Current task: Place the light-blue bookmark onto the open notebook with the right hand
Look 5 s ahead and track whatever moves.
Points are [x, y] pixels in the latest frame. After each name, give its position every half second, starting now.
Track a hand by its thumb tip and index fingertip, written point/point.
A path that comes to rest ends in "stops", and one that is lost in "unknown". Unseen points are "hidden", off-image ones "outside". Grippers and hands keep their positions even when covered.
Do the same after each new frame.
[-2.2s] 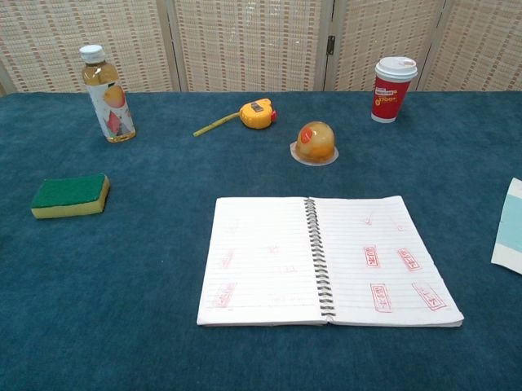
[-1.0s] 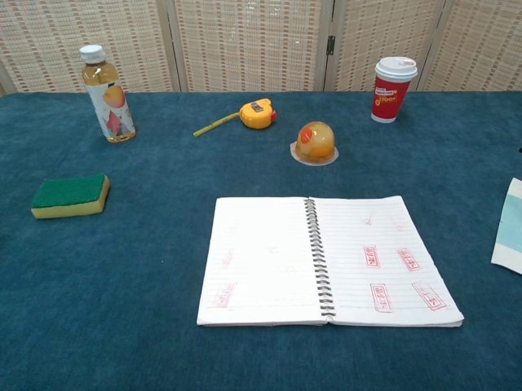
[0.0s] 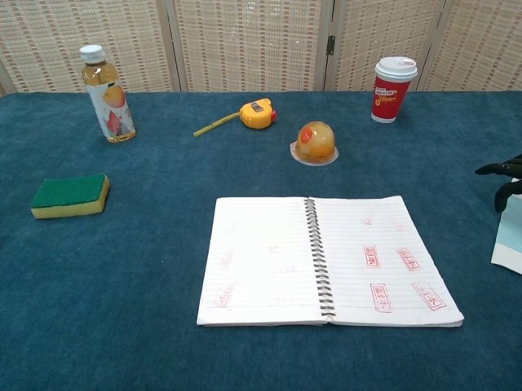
light-blue bookmark with pink tassel: [520, 232] [520, 232] [520, 232] [520, 233] [520, 233] [520, 229] [520, 214] [494, 198] [423, 200] [370, 225] [358, 247]
right robot hand: [520, 241]/[498, 211] [520, 243]/[500, 213] [520, 244]/[504, 214] [520, 244]/[506, 213] [520, 245]/[505, 214] [520, 243]/[508, 212] [520, 229]/[505, 196] [506, 207]/[469, 174] [450, 200]/[394, 174] [396, 221]/[343, 202] [383, 244]/[329, 228]

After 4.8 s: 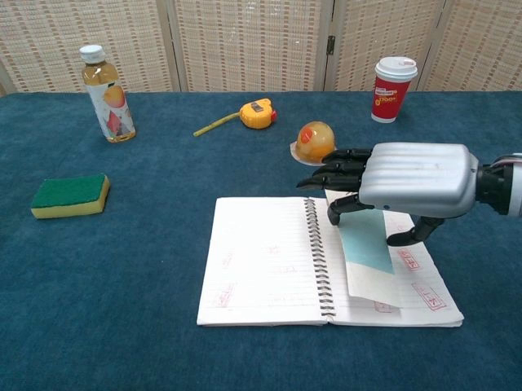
light-blue bookmark with pink tassel: [361, 246] [353, 248] [355, 249] [351, 253] stops
right robot hand: [387, 241]/[335, 223] [376, 248]/[319, 235] [376, 250]/[319, 239] [379, 251]/[322, 236] [385, 244]/[325, 222] [428, 229]/[354, 169] [418, 226]/[360, 200] [393, 234]/[342, 213] [390, 244]/[340, 224] [399, 249]/[348, 228] [402, 240]/[350, 218]

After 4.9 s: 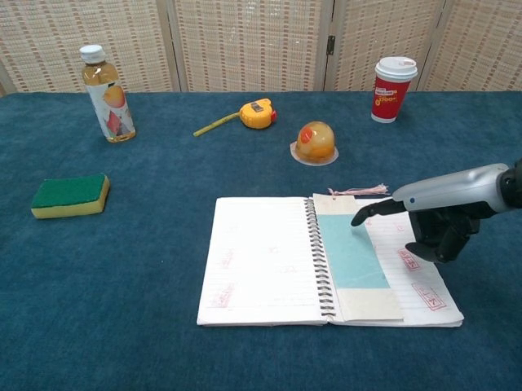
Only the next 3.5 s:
right robot hand: [405, 246]/[352, 225] [387, 218]/[343, 193] [365, 209]/[327, 187] [365, 217]/[328, 195] [371, 218]/[331, 195] [376, 206]/[334, 177] outside outside

